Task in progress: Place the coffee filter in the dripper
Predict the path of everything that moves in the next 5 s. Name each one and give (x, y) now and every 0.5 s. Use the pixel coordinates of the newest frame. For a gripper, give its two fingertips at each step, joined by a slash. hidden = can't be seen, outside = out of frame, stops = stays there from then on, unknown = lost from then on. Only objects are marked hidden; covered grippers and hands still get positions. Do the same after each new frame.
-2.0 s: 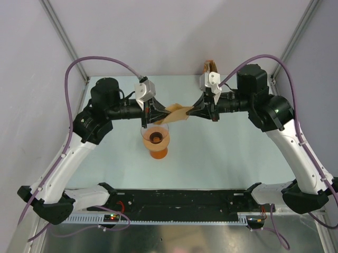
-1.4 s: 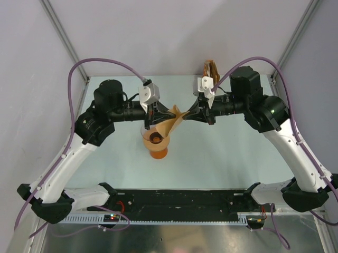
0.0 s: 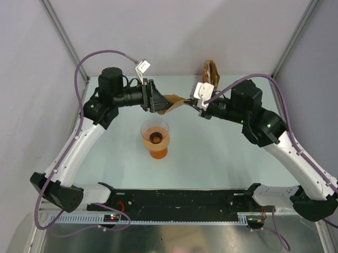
brown paper coffee filter: (171, 103) (170, 101) (166, 100) (166, 104) (165, 104) (167, 102) (168, 103) (169, 110) (173, 119) (173, 117) (174, 116)
robot's left gripper: (169, 103)/(174, 105) (167, 104)/(172, 104) (170, 103)/(170, 103) (170, 104)/(170, 104) (170, 105)/(170, 105) (171, 106)/(171, 106) (173, 107)/(173, 107) (170, 105)/(170, 105) (177, 115)/(177, 115) (177, 116)/(177, 116) (178, 118)/(178, 118)
robot's right gripper: (184, 101)/(184, 101) (183, 101)/(183, 101) (181, 106)/(183, 99) (189, 112)/(192, 101) (182, 112)/(183, 105) (183, 107)/(183, 107) (182, 108)/(183, 106) (196, 123)/(200, 102) (190, 129)/(190, 110) (186, 128)/(185, 118) (185, 128)/(185, 120)

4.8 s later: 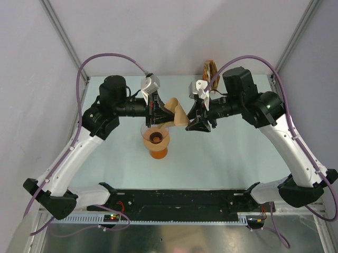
brown paper coffee filter: (174, 114) (173, 114) (166, 89) (169, 82) (172, 76) (174, 75) (176, 73) (174, 75) (176, 79) (178, 76) (179, 77)
robot's left gripper: (178, 118)/(178, 118) (178, 117)/(178, 117) (160, 77)/(160, 77) (165, 70)/(165, 70) (168, 68)/(168, 68) (171, 69)/(171, 69) (172, 71)/(172, 71) (171, 72)/(171, 72) (172, 72)/(172, 72) (175, 72)/(175, 72) (178, 74)/(178, 74)
robot's right gripper: (185, 129)/(185, 120) (186, 133)/(185, 116) (196, 93)/(210, 83) (180, 76)/(199, 69) (178, 73)/(194, 68) (178, 72)/(186, 69) (180, 72)/(180, 72) (175, 75)/(186, 70) (177, 76)/(190, 70) (182, 73)/(184, 72) (180, 74)/(180, 74)

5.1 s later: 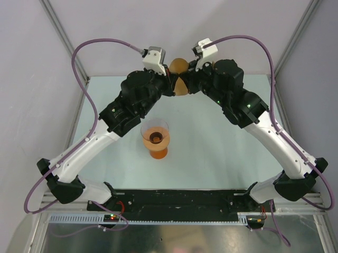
brown paper coffee filter: (179, 77) (200, 85) (195, 106) (192, 115) (191, 116) (189, 113) (186, 105) (189, 101) stops
robot's left gripper: (178, 74)/(178, 74) (154, 86)/(166, 100) (167, 108)/(171, 122) (174, 113)/(175, 126) (178, 116)/(179, 126) (179, 119)/(180, 122) (175, 113)/(175, 113) (178, 109)/(178, 109) (179, 110)/(179, 111) (178, 104)/(179, 111) (179, 107)/(179, 107)
robot's right gripper: (180, 74)/(180, 74) (197, 78)/(197, 78) (189, 102)/(189, 102) (185, 110)/(185, 110) (183, 115)/(183, 115) (182, 116)/(182, 116) (203, 104)/(205, 86) (194, 119)/(197, 94) (189, 107)/(191, 96) (189, 105)/(189, 105) (190, 112)/(191, 99)

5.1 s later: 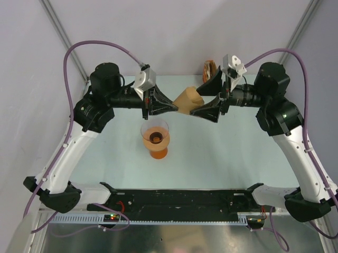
brown paper coffee filter: (189, 101) (189, 103) (190, 105) (190, 102) (191, 101) (189, 101) (188, 101) (187, 101) (186, 101) (187, 100) (188, 94)
robot's left gripper: (179, 108)/(179, 108) (180, 110)/(180, 110) (179, 111)/(179, 111) (180, 107)/(180, 107) (180, 104)/(181, 107) (181, 103)/(181, 103) (184, 96)/(184, 96) (185, 93)/(185, 93) (186, 89)/(186, 89) (177, 94)/(179, 103) (177, 105)/(177, 106)
robot's right gripper: (190, 112)/(191, 94) (184, 107)/(184, 95) (188, 105)/(188, 92) (191, 113)/(191, 101) (191, 106)/(191, 106) (191, 106)/(191, 106) (189, 107)/(189, 107) (188, 108)/(188, 108) (188, 107)/(188, 107) stops

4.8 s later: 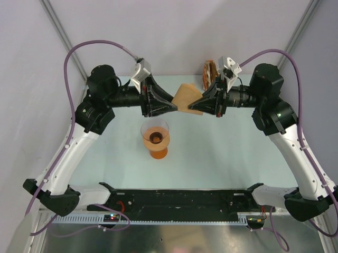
brown paper coffee filter: (188, 99) (187, 84) (185, 58) (184, 51) (183, 50) (181, 50) (183, 50) (182, 52) (182, 61) (183, 72) (184, 83)
robot's left gripper: (177, 101)/(178, 107) (177, 99)/(177, 99) (177, 72)/(177, 72) (178, 68)/(178, 68) (177, 66)/(177, 66) (175, 67)/(175, 67) (175, 69)/(176, 71) (175, 70)/(175, 74) (172, 67)/(172, 67) (171, 62)/(171, 65) (166, 57)/(168, 71)
robot's right gripper: (188, 105)/(188, 105) (192, 104)/(194, 88) (192, 83)/(194, 70) (184, 70)/(186, 61) (183, 65)/(183, 65) (191, 61)/(191, 60) (193, 61)/(193, 61) (193, 62)/(193, 62) (194, 71)/(194, 71) (194, 77)/(194, 77) (196, 84)/(196, 84)

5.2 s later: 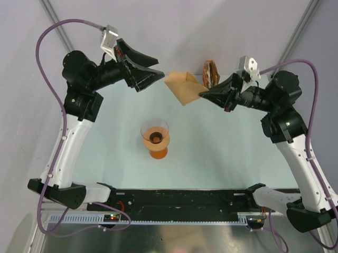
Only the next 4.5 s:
brown paper coffee filter: (185, 87) (182, 103) (178, 111) (174, 119) (177, 102) (180, 88) (182, 89) (182, 94) (185, 99) (185, 104)
robot's left gripper: (158, 61)/(164, 73) (162, 83)/(168, 100) (169, 97)/(173, 112) (175, 116)/(176, 117) (175, 94)/(175, 94) (181, 86)/(181, 86) (181, 87)/(181, 87) (181, 92)/(181, 92) (176, 90)/(181, 99) (168, 89)/(172, 111)
robot's right gripper: (200, 93)/(200, 93) (196, 111)/(196, 111) (192, 118)/(192, 118) (189, 121)/(189, 121) (198, 121)/(205, 99) (183, 102)/(195, 79) (180, 96)/(187, 82) (182, 103)/(186, 91) (185, 104)/(187, 98) (187, 111)/(187, 110)

